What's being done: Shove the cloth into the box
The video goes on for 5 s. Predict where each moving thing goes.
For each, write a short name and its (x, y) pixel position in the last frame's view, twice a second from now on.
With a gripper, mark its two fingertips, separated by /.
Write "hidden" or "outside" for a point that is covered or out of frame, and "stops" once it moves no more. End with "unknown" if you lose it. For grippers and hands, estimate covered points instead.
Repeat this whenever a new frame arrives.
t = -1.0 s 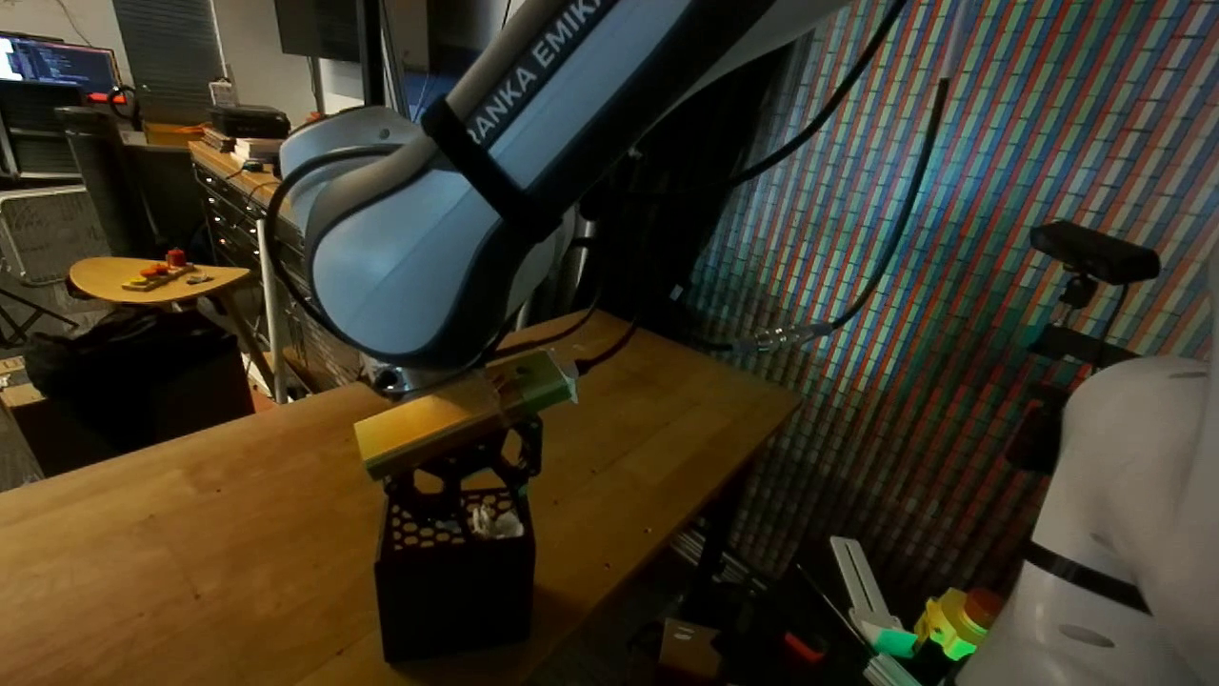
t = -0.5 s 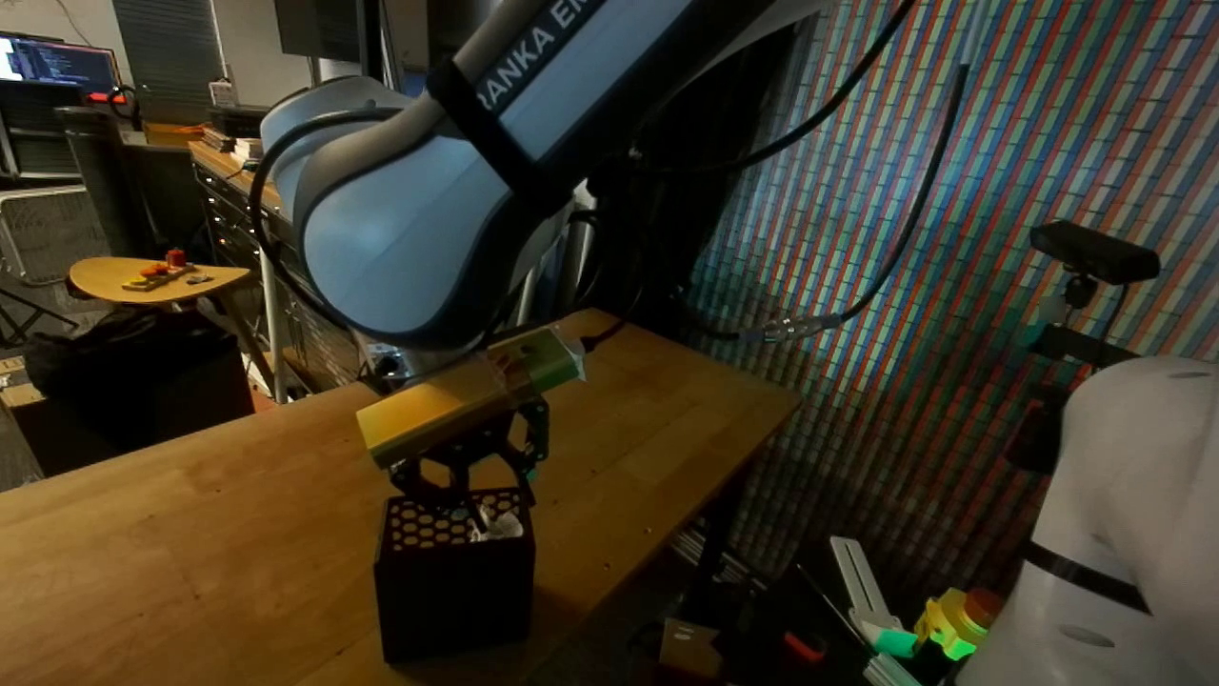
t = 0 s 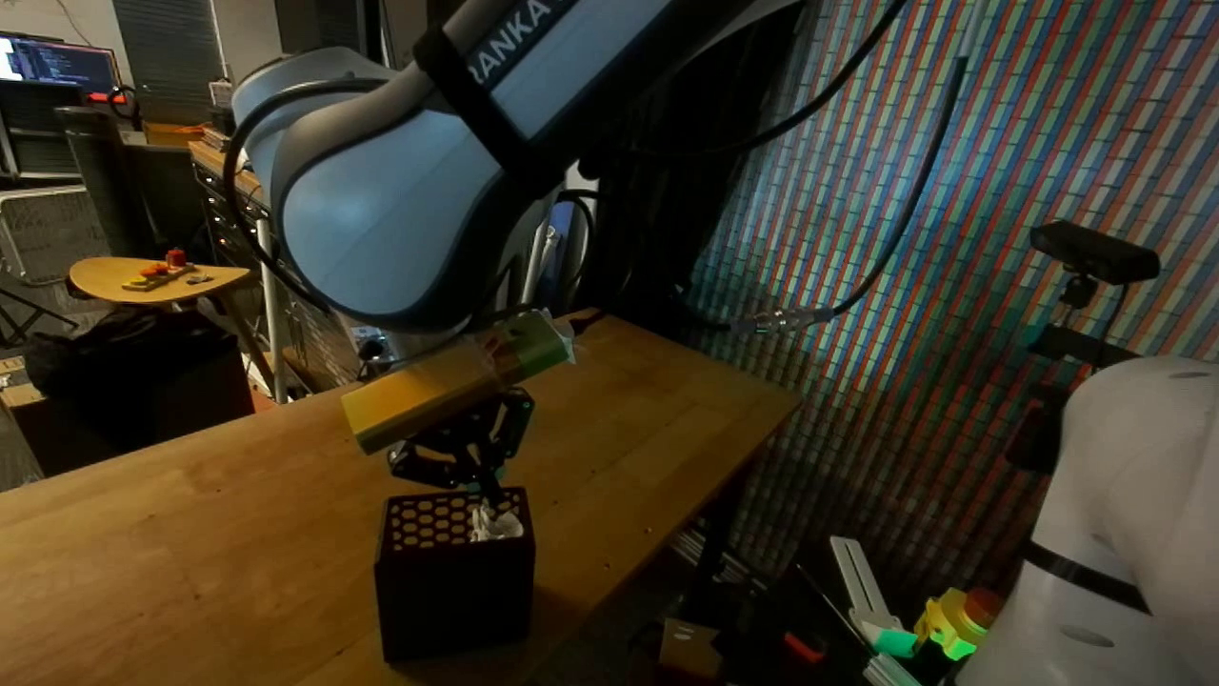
black honeycomb box: (455, 574) (455, 574) (455, 574) (455, 574) (455, 574) (455, 574) (455, 576) (453, 583) (452, 593) (452, 601) (446, 602)
gripper: (496, 494)/(495, 495) (477, 489)/(476, 490) (468, 489)/(467, 489) (471, 488)/(470, 488) (482, 498)/(481, 498) (484, 520)/(483, 520) (483, 550)/(482, 551) (476, 579)/(476, 579) (470, 587)/(469, 587) (462, 602)/(461, 602) (457, 610)/(456, 611)

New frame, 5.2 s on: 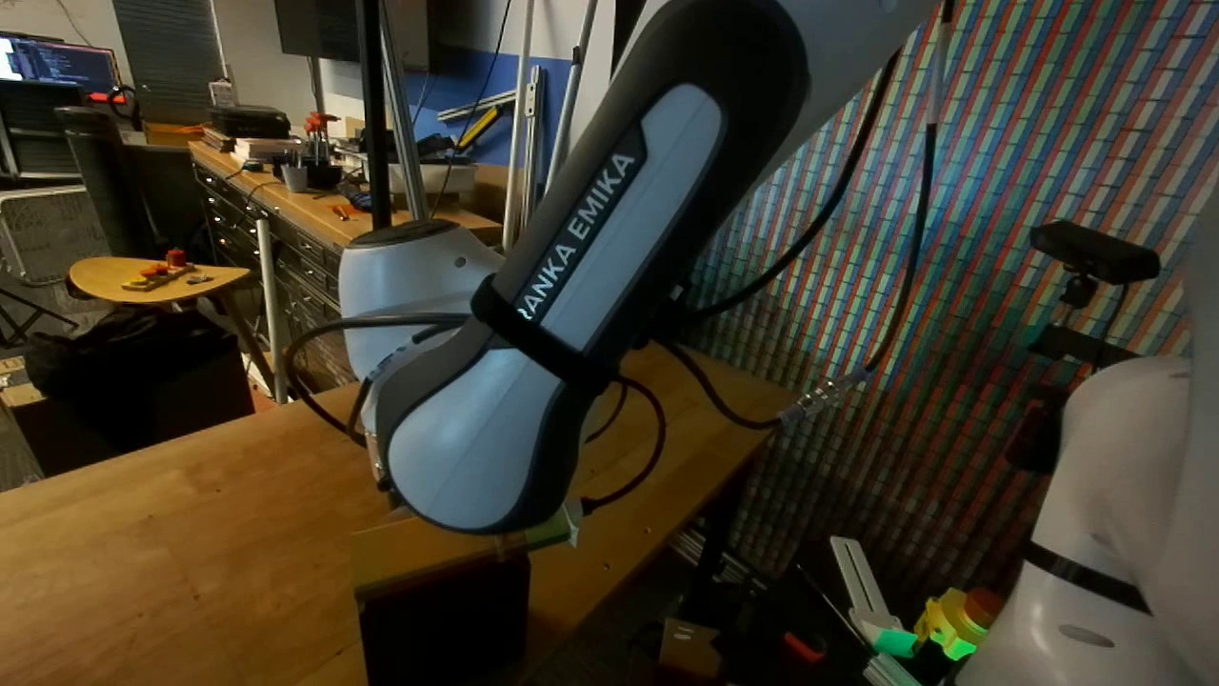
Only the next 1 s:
gripper: (455, 613)/(454, 613) (463, 550)/(462, 550) (499, 469)/(498, 470)

